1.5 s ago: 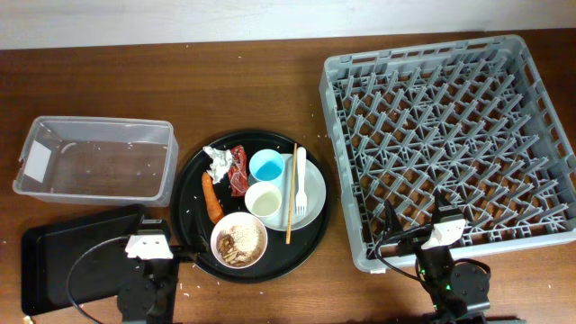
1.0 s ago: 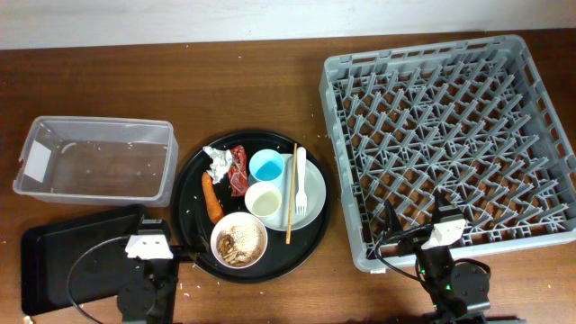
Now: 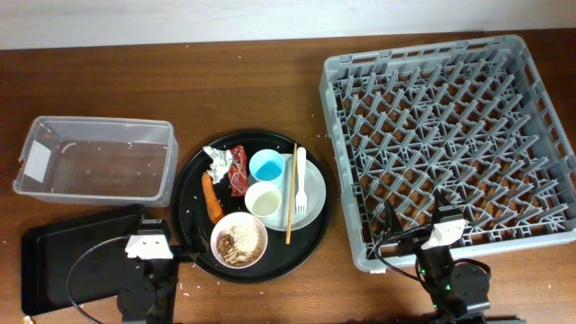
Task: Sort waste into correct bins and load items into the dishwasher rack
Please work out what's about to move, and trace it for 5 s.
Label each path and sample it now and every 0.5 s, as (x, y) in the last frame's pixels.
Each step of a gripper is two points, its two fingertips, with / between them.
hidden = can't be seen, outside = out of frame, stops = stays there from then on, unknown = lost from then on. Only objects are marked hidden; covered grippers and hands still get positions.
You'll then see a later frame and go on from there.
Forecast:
white cup: (263, 200) (263, 200) (263, 200) (263, 200) (273, 190) (315, 211) (330, 221) (412, 197) (433, 209) stops
blue cup: (266, 167) (266, 167) (266, 167) (266, 167) (266, 167) hidden hidden (266, 167) (266, 167) (266, 169) (301, 180)
robot's left gripper: (146, 206)/(195, 204) (146, 206)/(195, 204) (183, 200)/(227, 217) (176, 194)/(221, 197) (251, 200)/(251, 200) (319, 195)/(319, 195) (327, 200)/(327, 200) (287, 138)/(302, 181) (258, 161)/(288, 194) (242, 162)/(269, 167) (296, 147)/(296, 147)
robot's right gripper: (389, 201)/(434, 193) (389, 201)/(434, 193) (374, 212)/(414, 197) (372, 195)/(415, 191) (381, 225)/(421, 217) (354, 243)/(368, 192) (343, 254)/(339, 206) (377, 204)/(398, 195) (424, 208)/(459, 216) (459, 208)/(508, 220) (422, 220)/(468, 210)

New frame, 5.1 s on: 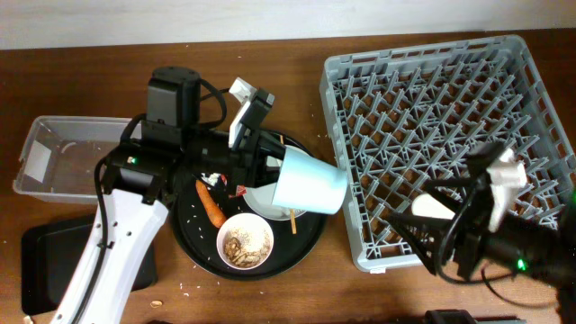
blue cup: (310, 183) (311, 192) (500, 177) (478, 196) stops
wooden chopstick: (287, 184) (287, 184) (287, 184) (287, 184) (287, 184) (287, 184) (295, 177) (305, 167) hidden (352, 159) (352, 159)
robot's left gripper: (309, 163)/(309, 163) (314, 177)/(314, 177) (315, 145)/(316, 188) (306, 142)/(318, 178) (230, 174)/(258, 175) (203, 164)/(228, 159) (141, 209)/(185, 197) (144, 210)/(190, 198) stops
robot's right gripper: (396, 217)/(431, 190) (322, 219)/(323, 188) (481, 198)/(510, 210) (476, 168)/(514, 190) (430, 192)/(477, 191) (346, 196)/(382, 186) (280, 196)/(298, 190) (294, 191)/(295, 191) (337, 149)/(355, 143) (289, 187)/(292, 186) (333, 141)/(343, 138)

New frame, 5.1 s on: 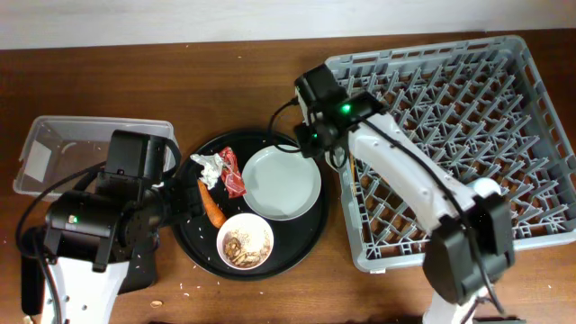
white cup: hidden hidden (475, 209) (475, 209) (475, 209) (475, 209) (475, 209) (403, 217) (405, 220) hidden (448, 214)
blue cup: (478, 196) (502, 195) (518, 194) (518, 194) (518, 194) (518, 194) hidden hidden (457, 202) (481, 195) (491, 193)
wooden chopstick: (352, 159) (376, 158) (392, 157) (392, 157) (392, 157) (392, 157) (392, 157) (334, 155) (337, 158) (354, 168) (368, 165)
white plastic fork: hidden (323, 146) (324, 146) (327, 146) (326, 146) (325, 147) (406, 107) hidden hidden (344, 155) (359, 152)
grey plate: (282, 182) (282, 182) (282, 182) (282, 182) (282, 182) (282, 182) (282, 182) (266, 184) stops
red wrapper: (231, 173) (231, 173) (231, 173) (231, 173) (231, 173) (231, 173) (231, 173) (217, 177) stops
carrot: (211, 204) (211, 204) (211, 204) (211, 204) (211, 204) (211, 204) (211, 204) (203, 205) (195, 209) stops
grey dishwasher rack: (447, 150) (472, 148) (487, 148) (487, 148) (487, 148) (487, 148) (487, 148) (431, 157) (434, 156) (446, 152) (459, 150)
clear plastic bin: (96, 160) (96, 160) (96, 160) (96, 160) (96, 160) (96, 160) (96, 160) (72, 153) stops
round black tray: (249, 203) (249, 203) (249, 203) (249, 203) (249, 203) (249, 203) (249, 203) (236, 206) stops
robot's left gripper: (143, 208)/(193, 195) (143, 207)/(194, 194) (143, 207)/(194, 194) (143, 207)/(194, 194) (143, 205)/(194, 192) (143, 207)/(194, 193) (143, 208)/(194, 194) (140, 214)/(195, 200) (147, 215)/(202, 207) stops
robot's right gripper: (310, 143)/(320, 140) (336, 129)/(348, 125) (321, 144)/(324, 142) (321, 146)/(340, 137) (328, 143)/(332, 141) (326, 150)/(328, 149) (403, 107)/(405, 107) (331, 165)/(334, 163) (317, 199)/(330, 195) (311, 131)/(334, 128) (344, 204)/(364, 202)

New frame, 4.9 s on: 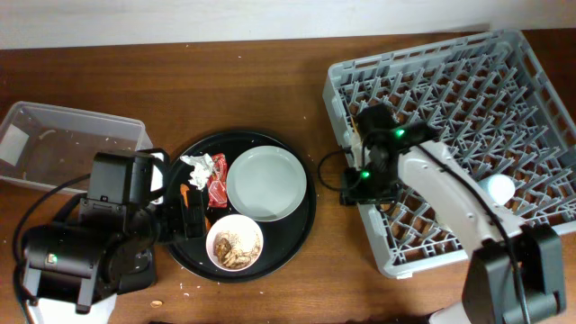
white cup: (450, 213) (441, 216) (423, 220) stops
blue cup: (493, 193) (484, 196) (465, 205) stops
wooden chopstick: (370, 166) (362, 162) (347, 157) stops
white plastic fork: (360, 152) (354, 150) hidden hidden hidden hidden (340, 153) stops
grey plate: (266, 184) (266, 184) (266, 184) (266, 184) (288, 154) hidden hidden hidden hidden (424, 108) (424, 108)
crumpled white napkin: (198, 169) (198, 169) (198, 169) (198, 169) (198, 169) (198, 169) (198, 169) hidden hidden (66, 148) (70, 148)
red wrapper: (217, 180) (217, 180) (217, 180) (217, 180) (212, 183) (212, 183) (212, 183) (212, 183) (210, 183) (210, 183) (202, 177)
grey dishwasher rack: (461, 149) (454, 151) (441, 157) stops
robot's left gripper: (145, 214)/(201, 208) (145, 214)/(201, 208) (145, 214)/(201, 208) (145, 214)/(201, 208) (145, 214)/(201, 208) (145, 214)/(201, 208) (145, 214)/(201, 208) (183, 182)/(227, 177) (191, 166)/(191, 166) (137, 146)/(171, 136) (207, 167)/(207, 167)
robot's right gripper: (344, 202)/(365, 201) (361, 188)/(384, 184) (315, 168)/(337, 164) (291, 202)/(304, 203) (327, 151)/(327, 151) (475, 90)/(475, 90) (366, 118)/(395, 116) (434, 191)/(496, 178) (438, 195)/(500, 182) stops

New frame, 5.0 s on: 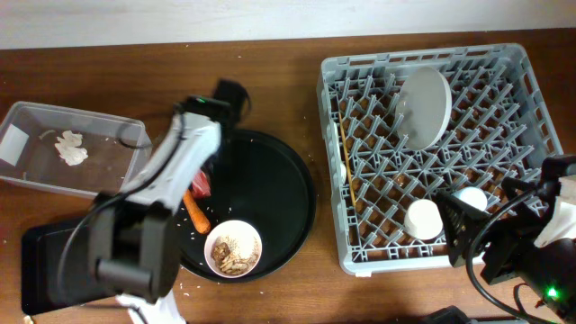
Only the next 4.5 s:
red wrapper: (202, 177) (102, 180) (100, 181) (95, 182) stops
carrot: (195, 209) (195, 209) hidden (107, 265) (96, 272) stops
pale pink bowl: (232, 248) (232, 248) (237, 254) (232, 255) (231, 255) hidden (110, 247) (111, 240) (112, 230) (113, 221)
rice and food scraps: (231, 257) (231, 257) (236, 261) (231, 261) (230, 261) hidden (120, 268) (121, 267) (124, 264) (126, 262)
robot's left gripper: (207, 167)/(207, 167) (153, 162)/(184, 154) (198, 227)/(207, 223) (123, 263)/(135, 246) (245, 248)/(266, 257) (249, 248)/(249, 248) (137, 223)/(137, 223) (106, 219)/(106, 219) (116, 225)/(116, 225) (104, 209)/(104, 209)

